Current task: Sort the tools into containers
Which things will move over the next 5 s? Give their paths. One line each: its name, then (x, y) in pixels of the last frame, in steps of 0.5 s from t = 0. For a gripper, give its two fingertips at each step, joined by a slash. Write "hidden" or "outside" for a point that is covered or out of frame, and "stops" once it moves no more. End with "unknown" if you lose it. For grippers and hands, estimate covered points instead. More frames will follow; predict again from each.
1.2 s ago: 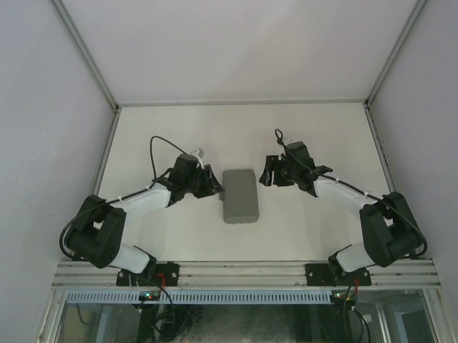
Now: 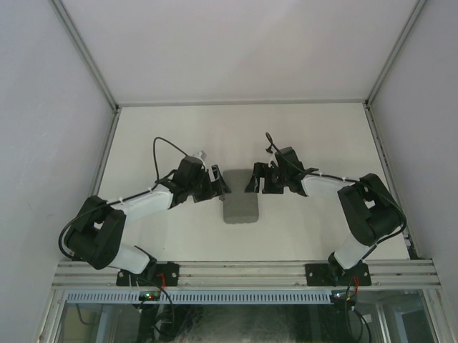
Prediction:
left gripper: (231, 192)/(221, 195) (231, 195)/(222, 198) (230, 195)/(222, 198) (230, 195)/(223, 198) (230, 194)/(223, 197) (229, 194)/(223, 196) (228, 193)/(223, 195) (227, 187)/(222, 190) (214, 161)/(210, 170) (178, 147)/(180, 163) (153, 157)/(159, 175)
right gripper: (245, 191)/(258, 192) (245, 191)/(258, 192) (245, 191)/(258, 192) (245, 191)/(258, 192) (245, 191)/(258, 192) (245, 191)/(257, 192) (244, 190)/(256, 191) (246, 185)/(257, 187) (257, 159)/(267, 171) (289, 150)/(292, 172) (317, 158)/(313, 181)

